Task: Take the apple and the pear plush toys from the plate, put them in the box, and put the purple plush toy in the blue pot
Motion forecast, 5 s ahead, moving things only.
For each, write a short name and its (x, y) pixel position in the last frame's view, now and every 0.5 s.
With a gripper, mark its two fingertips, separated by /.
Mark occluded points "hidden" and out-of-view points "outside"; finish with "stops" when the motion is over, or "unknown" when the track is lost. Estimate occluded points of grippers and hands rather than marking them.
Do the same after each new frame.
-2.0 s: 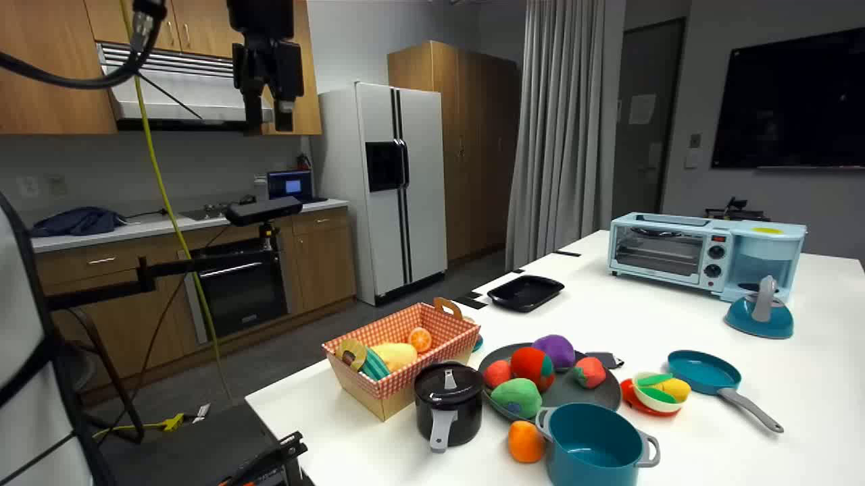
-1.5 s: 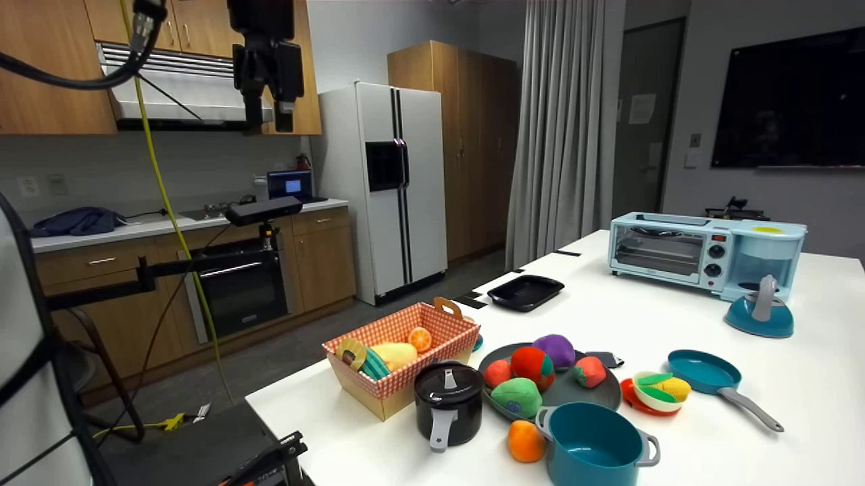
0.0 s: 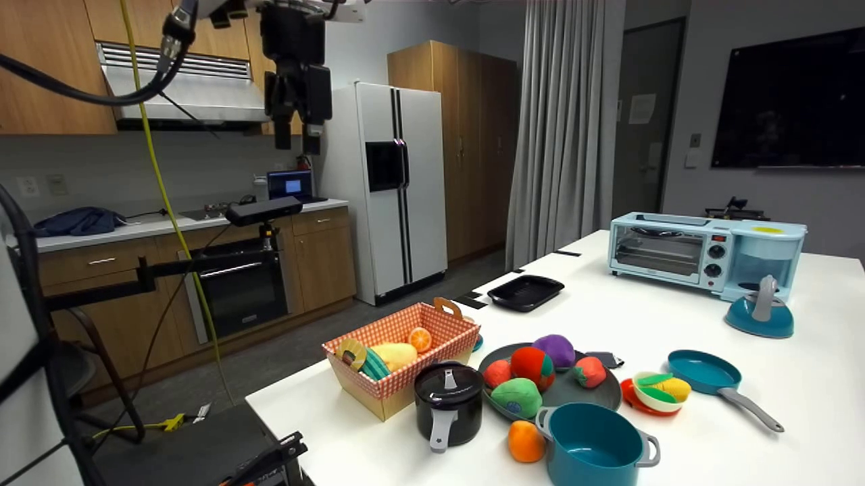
gripper: (314, 153)/(287, 149) (378, 189)/(348, 185) (442, 234)/(403, 232) (466, 263)/(424, 260) (463, 270)/(421, 267) (481, 300)/(434, 296) (533, 310)/(482, 306) (547, 332)/(501, 325) (572, 348)/(527, 338) (576, 367)/(532, 354) (556, 360)/(514, 348)

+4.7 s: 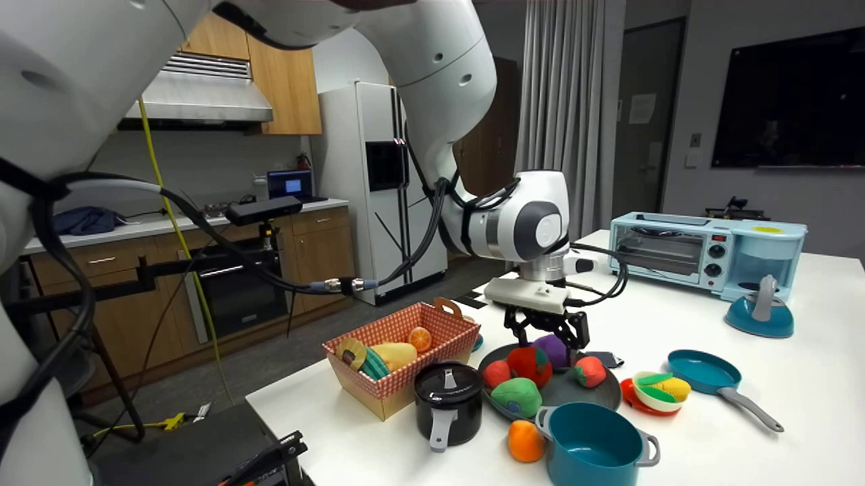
red apple plush toy: (528, 369) (529, 367) (530, 361) (531, 355) (507, 344) (472, 331) (441, 321) (441, 326) (440, 329) (435, 345) (434, 346)
gripper: (569, 364)/(526, 351) (554, 360)/(513, 348) (550, 367)/(522, 358) (545, 360)/(533, 356) (512, 319)/(502, 317) (459, 303)/(450, 302) (448, 320)/(436, 318) (463, 323)/(431, 318) (468, 317)/(431, 312) (475, 287)/(438, 284) (514, 272)/(475, 272)

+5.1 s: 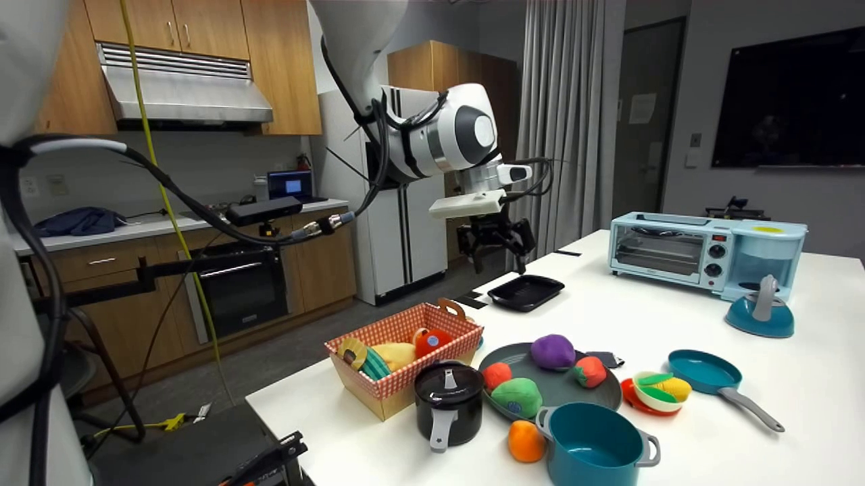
purple plush toy: (553, 352) (553, 352) (553, 353) (554, 354) (556, 356) (562, 363) (564, 369) (561, 374) (560, 374) (565, 367) (573, 358)
strawberry plush toy: (589, 373) (589, 373) (589, 373) (589, 373) (590, 374) (595, 380) (599, 385) (598, 388) (599, 387) (597, 385) (592, 382)
gripper: (521, 272)/(481, 273) (565, 297)/(526, 294) (585, 325)/(552, 316) (575, 328)/(548, 318) (578, 354)/(550, 342) (586, 361)/(557, 348) (594, 367)/(565, 354) (589, 380)/(561, 366) (580, 382)/(567, 375) (574, 359)/(567, 357) (599, 321)/(591, 319)

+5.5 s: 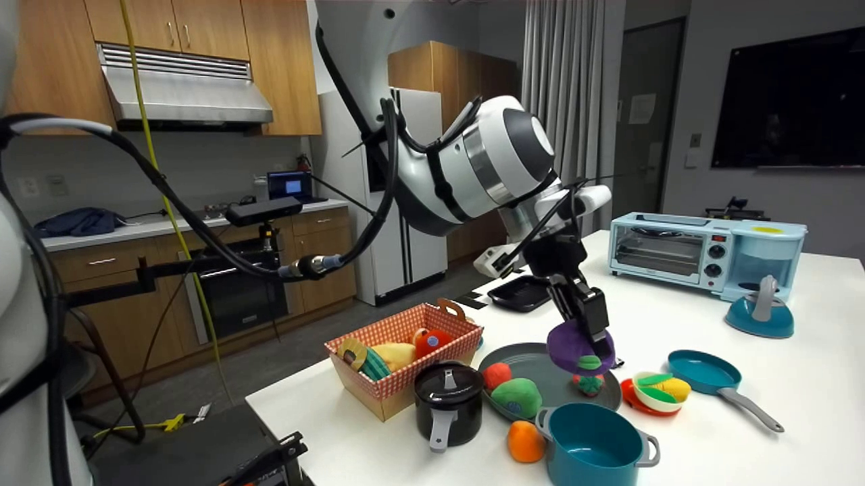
purple plush toy: (581, 348) (576, 372) (577, 403) (593, 442) (604, 458) stops
gripper: (604, 352)/(597, 348) (601, 389)/(594, 383) (596, 402)/(580, 388) (607, 413)/(570, 387) (613, 409)/(571, 385) (583, 377)/(544, 360) (557, 378)/(523, 361) (546, 399)/(513, 379) (548, 405)/(515, 385) (554, 405)/(521, 384) (552, 416)/(524, 396)

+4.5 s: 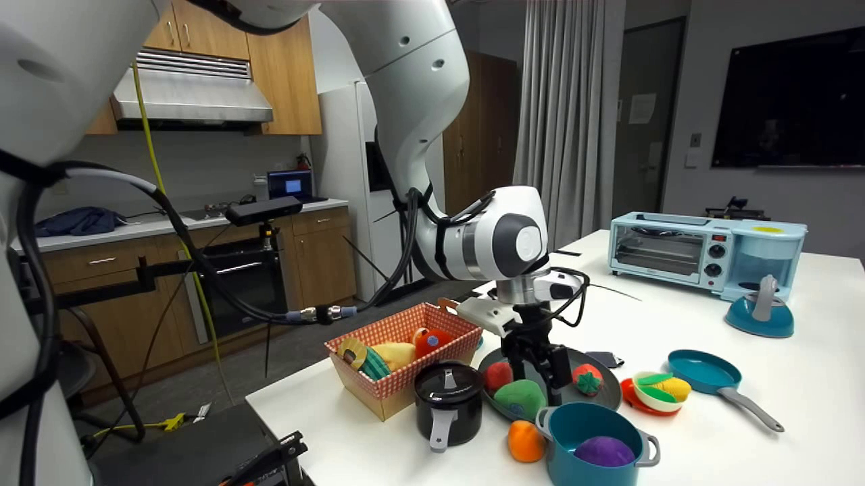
green pear plush toy: (520, 398) (522, 400) (528, 400) (532, 376) (497, 349) (459, 323) (426, 335) (395, 349) (404, 359) stops
gripper: (554, 405)/(521, 384) (553, 415)/(524, 394) (552, 416)/(539, 407) (550, 390)/(543, 386) (524, 322)/(517, 320) (477, 326)/(471, 324) (447, 341)/(441, 339) (414, 354)/(402, 353) (411, 329)/(379, 328) (435, 295)/(400, 295) (477, 256)/(441, 256)

